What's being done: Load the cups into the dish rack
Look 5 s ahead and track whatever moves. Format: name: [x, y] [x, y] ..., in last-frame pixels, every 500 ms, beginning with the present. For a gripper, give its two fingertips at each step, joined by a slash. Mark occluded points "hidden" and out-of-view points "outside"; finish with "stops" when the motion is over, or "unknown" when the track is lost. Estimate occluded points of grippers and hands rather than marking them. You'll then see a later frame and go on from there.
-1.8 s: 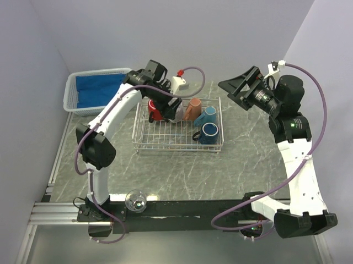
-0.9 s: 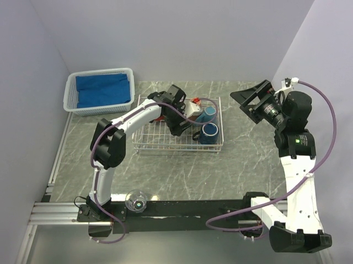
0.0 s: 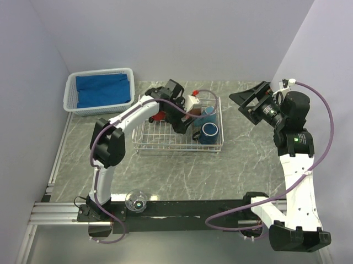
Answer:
large clear glass: [136, 201] [136, 201] [136, 201] [136, 201] [136, 200] [137, 198] [137, 198] [137, 197] [140, 193] [149, 171] [159, 140]
robot's left gripper: [178, 119]/[184, 133] [146, 79]/[159, 90] [114, 97]/[133, 110] [110, 118]/[129, 129] [102, 113]/[121, 121] [106, 115]/[124, 123] [108, 115]/[125, 123] [107, 115]/[125, 123] [106, 105]/[124, 113] [123, 108]/[135, 112] [139, 118]/[136, 113]
robot's right gripper: [231, 95]/[240, 107] [219, 111]/[233, 120] [170, 170]/[187, 165] [131, 201]/[148, 191] [128, 200]/[145, 191] [133, 200]/[149, 192] [138, 192]/[154, 185] [139, 197]/[150, 191] [146, 198]/[148, 197] [164, 150]/[165, 150] [160, 142]/[160, 143]

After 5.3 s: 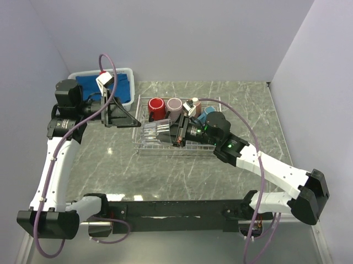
large clear glass: [156, 132] [154, 129] [153, 126] [148, 124] [143, 123] [147, 117] [149, 116] [148, 116] [144, 108] [145, 111] [150, 122]
robot's left gripper: [141, 124]/[138, 122] [143, 125]/[148, 127] [146, 132]/[150, 136] [152, 121]/[152, 121] [152, 117]/[151, 117] [145, 115]/[143, 113] [148, 117]/[146, 116] [149, 116]/[148, 115] [140, 112]/[139, 109] [140, 112]/[153, 116] [142, 119]/[154, 126]
robot's right gripper: [154, 137]/[154, 137] [151, 135]/[152, 136] [149, 135]/[150, 136] [140, 130]/[140, 131] [137, 127]/[137, 129] [142, 120]/[141, 122] [141, 121]/[141, 122] [143, 118]/[143, 121] [173, 110]/[173, 118] [207, 126]/[209, 132] [213, 136]/[217, 143]

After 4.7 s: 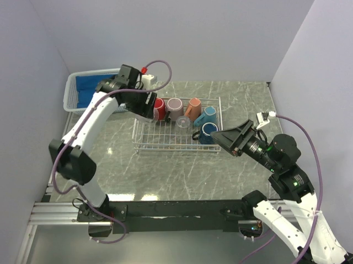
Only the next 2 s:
large clear glass: [147, 114] [151, 126] [153, 128] [156, 130] [156, 130]
robot's left gripper: [140, 112]/[152, 117] [145, 123]/[156, 131] [148, 126]/[160, 133] [148, 125]/[163, 135] [131, 90]/[150, 101]
robot's right gripper: [210, 131]/[213, 136] [213, 137]/[218, 144] [214, 139]/[219, 145] [212, 141]/[220, 148] [214, 136]/[228, 145]

